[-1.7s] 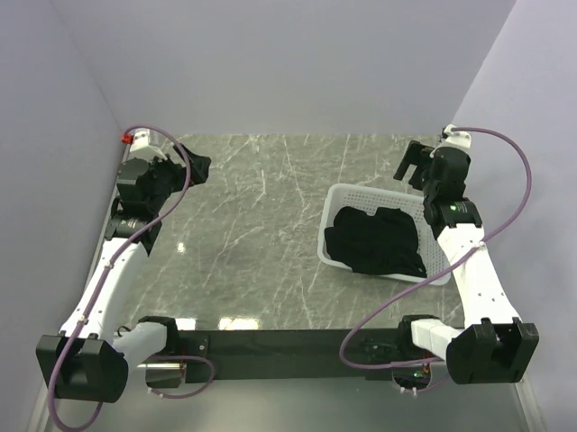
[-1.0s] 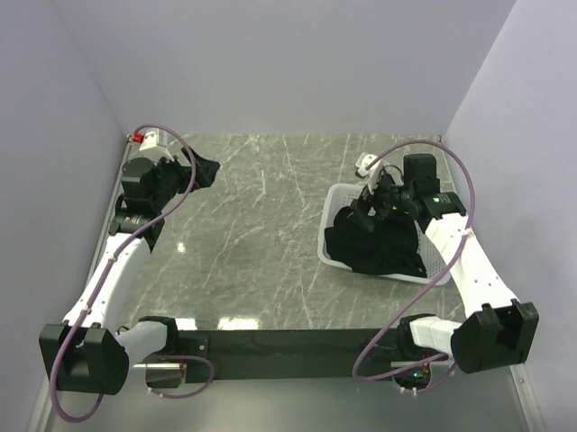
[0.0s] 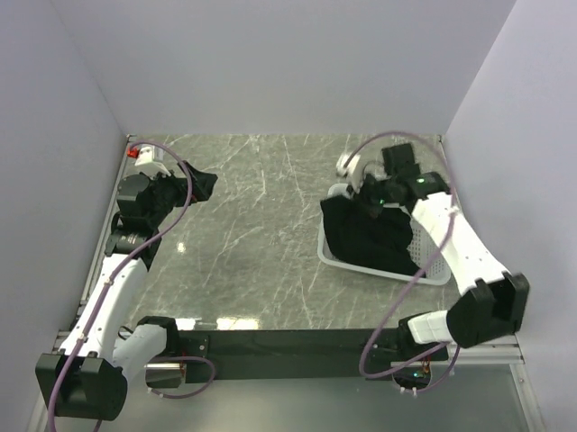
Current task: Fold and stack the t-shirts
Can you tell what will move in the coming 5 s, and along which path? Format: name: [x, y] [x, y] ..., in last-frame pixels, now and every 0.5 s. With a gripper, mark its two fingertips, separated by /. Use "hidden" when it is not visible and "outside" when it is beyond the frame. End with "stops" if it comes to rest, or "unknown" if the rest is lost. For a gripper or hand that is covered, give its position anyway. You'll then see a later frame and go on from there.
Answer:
black t-shirt: [368, 235] [331, 223] [293, 211] [276, 212] [273, 223] [270, 234] stops
white perforated plastic basket: [385, 234] [385, 234] [385, 234] [385, 234] [385, 234] [385, 234] [385, 234] [386, 233] [396, 202] [406, 171] [412, 155]
robot's left gripper: [189, 179]/[215, 175] [187, 178]/[213, 174] [172, 177]/[200, 172] [170, 183]/[199, 179] [234, 187]/[255, 186] [302, 205]/[325, 206] [279, 192]/[306, 196] [254, 195]/[284, 197] [248, 195]/[278, 198] stops
robot's right gripper: [352, 207]/[352, 207] [356, 69]/[356, 69] [296, 97]/[296, 97] [285, 190]/[299, 165] [344, 199]/[363, 180] [373, 199]/[396, 185] [386, 195]/[395, 174] [379, 203]/[381, 194] [405, 185]/[407, 184] [440, 154]/[442, 153] [449, 145]/[454, 144]

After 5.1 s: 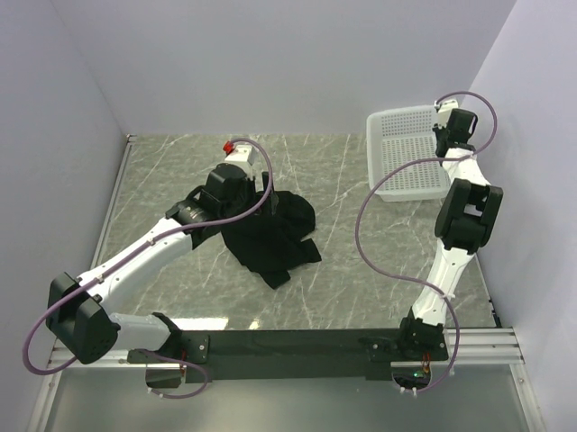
black t-shirt: [270, 234] [270, 234] [270, 234] [270, 234] [270, 234] [270, 234] [270, 234] [270, 232] [249, 174] [239, 178] [249, 239]
white perforated plastic basket: [413, 154] [418, 159] [419, 160] [418, 160] [422, 160] [426, 159] stops
robot's left gripper: [246, 196]/[277, 198] [247, 195]/[277, 197] [239, 198]/[269, 198] [223, 208]/[252, 204] [219, 213]/[247, 206] [215, 217]/[242, 207] [219, 216]/[244, 208] [243, 205]/[243, 205] [239, 93]/[239, 93] [233, 61]/[233, 61] [257, 220]/[280, 221]
robot's right gripper: [449, 147]/[456, 145] [447, 155]/[463, 150] [411, 155]/[432, 143] [363, 177]/[370, 171] [363, 186]/[367, 185] [362, 184]/[376, 178] [339, 192]/[347, 179] [334, 196]/[341, 184] [331, 192]/[338, 180] [331, 173]/[338, 159] [333, 188]/[339, 174]

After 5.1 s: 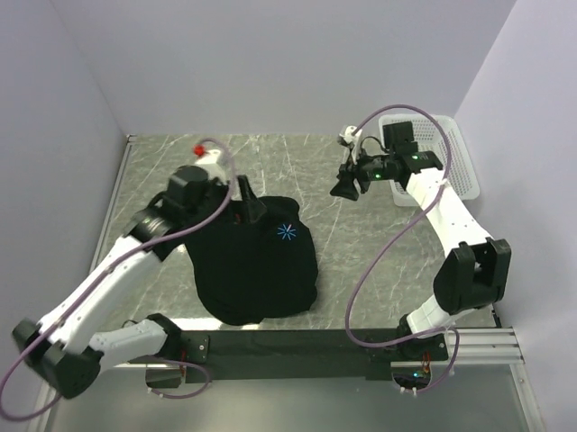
black t-shirt: [252, 258] [252, 258] [252, 258] [252, 258] [252, 255] [249, 239] [247, 227] [247, 227] [244, 226] [241, 230] [241, 251]
robot's left gripper: [236, 206]/[265, 207] [221, 198]/[249, 193] [249, 184]/[271, 184] [259, 201]/[275, 203] [265, 194]/[265, 194] [256, 125]/[256, 125] [248, 131]/[248, 131] [240, 131]/[240, 131] [218, 122]/[218, 122] [209, 134]/[209, 134] [193, 220]/[193, 220]
robot's right gripper: [329, 193]/[335, 179] [304, 217]/[310, 206] [308, 220]/[316, 212] [317, 217]/[326, 210] [317, 217]/[326, 210] [311, 215]/[319, 209] [288, 194]/[294, 188] [270, 221]/[273, 215] [291, 187]/[291, 187] [281, 194]/[285, 179] [280, 264]/[280, 262]

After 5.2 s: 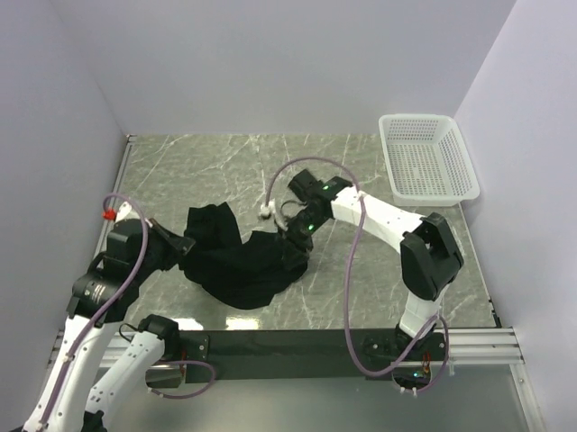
black t-shirt: [242, 259] [242, 259] [242, 258] [246, 239] [250, 171] [237, 178] [254, 217] [270, 234] [270, 234] [270, 234] [266, 228]
robot's left gripper: [192, 240]/[192, 240] [192, 254]/[192, 254] [192, 252]/[192, 252] [186, 230]/[186, 230] [160, 108]/[160, 108] [151, 112]/[151, 112] [182, 210]/[182, 210] [181, 210]/[181, 210] [181, 209]/[181, 209] [181, 209]/[181, 209] [175, 207]/[175, 207]
robot's right gripper: [286, 268]/[285, 259] [267, 233]/[272, 221] [268, 238]/[268, 237] [270, 203]/[270, 203] [321, 95]/[321, 95] [327, 123]/[327, 123] [296, 256]/[297, 237] [341, 258]/[336, 241] [351, 265]/[342, 251] [347, 259]/[345, 255] [344, 221]/[344, 221]

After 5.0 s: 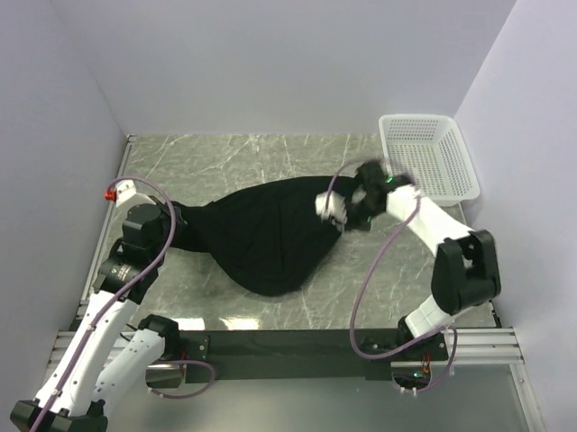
black t-shirt: [268, 229] [240, 195] [233, 136] [258, 142] [259, 203] [272, 220] [270, 209] stops
robot's left gripper: [176, 208]/[176, 208] [131, 149]/[131, 149] [41, 73]/[41, 73] outside [140, 96]/[140, 96] [179, 142]/[179, 142] [190, 135]/[191, 134] [169, 144]/[184, 132] [169, 224]/[186, 206] [166, 259]/[182, 243] [172, 254]/[172, 254]
robot's right gripper: [344, 231]/[344, 231] [370, 116]/[370, 116] [441, 23]/[441, 23] [486, 5]/[486, 5] [392, 92]/[392, 92] [350, 131]/[350, 131] [359, 118]/[359, 118] [347, 128]/[366, 120] [348, 211]/[351, 190] [362, 255]/[364, 238] [372, 258]/[374, 241]

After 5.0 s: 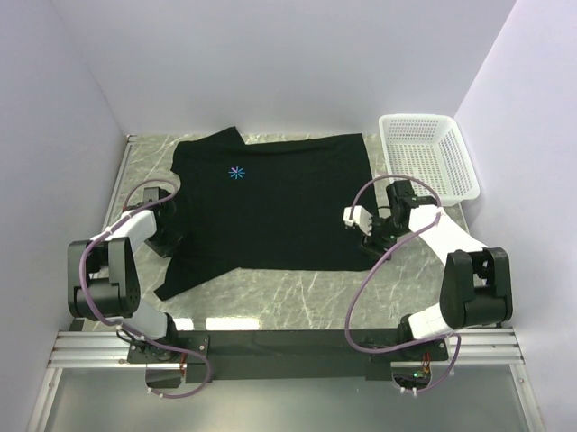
black t-shirt: [269, 210] [268, 210] [267, 211] [270, 222] [273, 230] [275, 231] [275, 231] [275, 231] [275, 231] [274, 232] [268, 235]
robot's left gripper: [172, 254]/[172, 254] [170, 255]/[170, 255] [172, 258]/[172, 258] [173, 274]/[173, 274] [169, 291]/[181, 278] [156, 226]/[179, 204] [168, 173]/[189, 159] [176, 168]/[194, 156] [184, 169]/[192, 164] [188, 171]/[188, 171] [168, 187]/[168, 187]
robot's right gripper: [371, 258]/[373, 241] [378, 270]/[376, 253] [375, 263]/[375, 263] [388, 274]/[388, 274] [397, 296]/[394, 278] [371, 212]/[376, 195] [348, 155]/[364, 147] [355, 154]/[372, 148] [354, 157]/[371, 151] [353, 157]/[370, 151] [350, 153]/[367, 149]

